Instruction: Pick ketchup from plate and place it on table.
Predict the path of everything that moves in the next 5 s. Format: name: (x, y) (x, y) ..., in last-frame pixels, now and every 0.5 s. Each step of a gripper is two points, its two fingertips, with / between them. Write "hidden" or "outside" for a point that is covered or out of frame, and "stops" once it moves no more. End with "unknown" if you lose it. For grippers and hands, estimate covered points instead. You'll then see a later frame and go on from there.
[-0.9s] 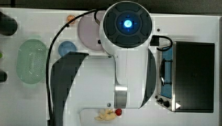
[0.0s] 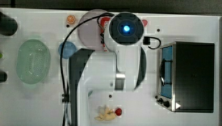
red ketchup bottle: (107, 34) hidden hidden hidden (105, 32) (106, 31) (108, 31) (110, 31) (113, 44) hidden hidden
gripper: (123, 55)/(108, 40) (116, 45)/(102, 37) (112, 38)/(97, 35) (114, 39)/(100, 37) (112, 35)/(98, 33) (111, 35)/(102, 34) (113, 36)/(103, 34) (118, 36)/(105, 34) (120, 48)/(107, 46) (121, 74)/(111, 71) (125, 75)/(113, 70)

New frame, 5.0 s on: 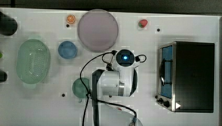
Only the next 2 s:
gripper: (126, 75)/(112, 70) (127, 73)/(113, 67) (130, 73)/(116, 61) (137, 62)/(121, 43) (133, 73)/(116, 55)

